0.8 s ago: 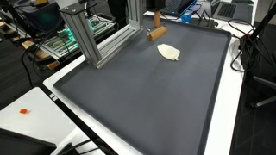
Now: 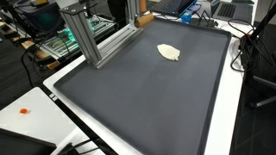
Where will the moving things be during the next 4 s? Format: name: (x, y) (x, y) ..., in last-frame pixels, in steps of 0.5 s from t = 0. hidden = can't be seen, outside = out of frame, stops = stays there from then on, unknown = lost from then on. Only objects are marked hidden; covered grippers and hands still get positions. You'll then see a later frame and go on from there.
wooden dough roller: (144, 17) (136, 11) (133, 10) (130, 10) (128, 11) stops

